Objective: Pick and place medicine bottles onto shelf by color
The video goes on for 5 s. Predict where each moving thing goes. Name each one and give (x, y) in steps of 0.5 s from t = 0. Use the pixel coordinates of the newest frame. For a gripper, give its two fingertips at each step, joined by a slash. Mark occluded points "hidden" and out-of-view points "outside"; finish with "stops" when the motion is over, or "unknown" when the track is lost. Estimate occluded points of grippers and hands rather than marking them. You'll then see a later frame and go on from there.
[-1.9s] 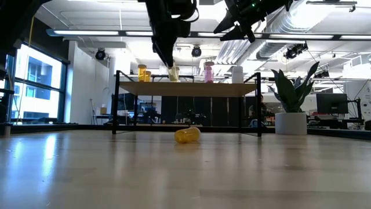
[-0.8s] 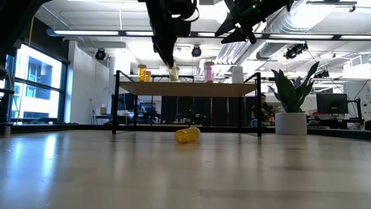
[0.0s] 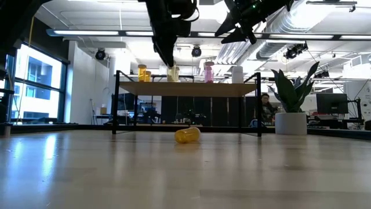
robot's left gripper: (169, 68)/(170, 67) (170, 68)/(171, 67) (173, 68)/(174, 67) (171, 68)/(172, 67) (167, 69)/(168, 68) (158, 62)/(159, 61) (153, 43)/(154, 40) (149, 41)/(149, 36) (155, 42)/(154, 35) stops
robot's right gripper: (215, 37)/(221, 43) (215, 37)/(221, 43) (215, 37)/(221, 43) (215, 37)/(221, 43) (215, 37)/(221, 43) (214, 35)/(220, 42) (212, 32)/(218, 41) (230, 32)/(238, 45) (287, 45)/(300, 58) outside outside

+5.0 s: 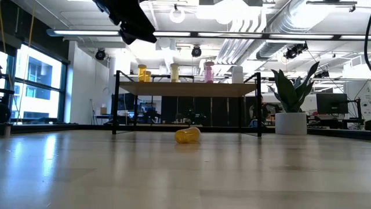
clear pill bottle with white cap: hidden hidden hidden hidden hidden hidden (283, 58) (235, 43) (235, 44) (236, 56) (237, 65)
robot's left gripper: (155, 41)/(153, 34) (155, 42)/(155, 35) (155, 42)/(155, 35) (155, 42)/(155, 35) (154, 43)/(155, 35) (154, 46)/(155, 39) (155, 48)/(155, 42) (155, 51)/(155, 46) stops
robot's right gripper: outside outside outside outside outside outside (273, 51)/(281, 60) (233, 35)/(239, 41) (235, 38)/(238, 42) (235, 50)/(238, 53) (235, 61)/(238, 63)

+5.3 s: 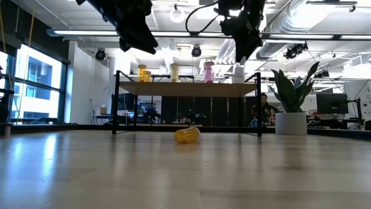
robot's left gripper: (155, 53)/(156, 48) (155, 53)/(156, 48) (155, 53)/(156, 48) (155, 53)/(157, 48) (155, 53)/(157, 48) (155, 53)/(157, 48) (155, 53)/(157, 48) (144, 48)/(146, 43) (127, 29)/(127, 24) (115, 13)/(115, 9) (108, 20)/(108, 17)
robot's right gripper: (238, 63)/(241, 65) (244, 57)/(245, 59) (246, 66)/(247, 68) (243, 68)/(245, 70) (244, 69)/(246, 71) (243, 69)/(245, 71) (240, 68)/(242, 70) (230, 49)/(234, 53) (223, 36)/(233, 42) (209, 22)/(224, 31) (177, 55)/(196, 62)

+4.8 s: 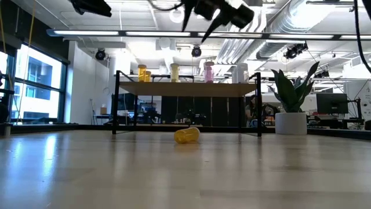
amber pill bottle: (187, 135) (187, 135) (187, 135) (180, 134) (171, 133) (155, 128) (115, 67) (96, 25) (94, 17) stops
robot's left gripper: (112, 16)/(111, 12) (107, 22)/(107, 18) (107, 22)/(107, 18) (107, 21)/(107, 18) (105, 24)/(104, 21) (89, 34)/(86, 30) (83, 38)/(78, 30) (79, 26)/(68, 11) (85, 23)/(78, 5) (88, 23)/(81, 3) (91, 13)/outside
robot's right gripper: (187, 32)/(204, 41) (175, 82)/(196, 87) (170, 122)/(191, 126) (175, 135)/(196, 138) (182, 140)/(193, 141) (154, 135)/(163, 137) (106, 68)/(114, 73) (96, 22)/(102, 29) (96, 18)/(99, 24) (104, 26)/(107, 32) (101, 22)/(104, 29)

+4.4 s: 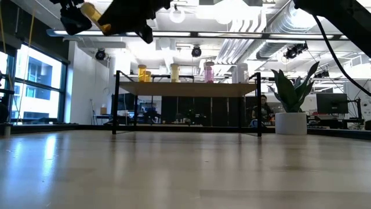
amber pill bottle: (96, 17) (95, 16) (94, 15) (94, 15) (93, 15) (95, 16) (98, 18) (101, 20) (115, 32) (132, 46) (134, 58)
robot's left gripper: (88, 24)/(82, 5) (90, 12)/outside (95, 21)/(89, 2) (92, 16)/(88, 5) (92, 15)/(89, 5) (92, 18)/(88, 9) (87, 30)/(82, 24) (96, 22)/(93, 19) (114, 28)/(112, 25) (131, 44)/(131, 42) (135, 56)/(135, 54)
robot's right gripper: (102, 24)/(105, 31) (102, 23)/(104, 29) (99, 20)/(102, 27) (99, 20)/(102, 27) (99, 20)/(102, 27) (100, 19)/(108, 34) (117, 18)/(127, 30) (141, 18)/(152, 26) (162, 28)/(172, 33) (181, 39)/(189, 41) (191, 47)/(198, 48)

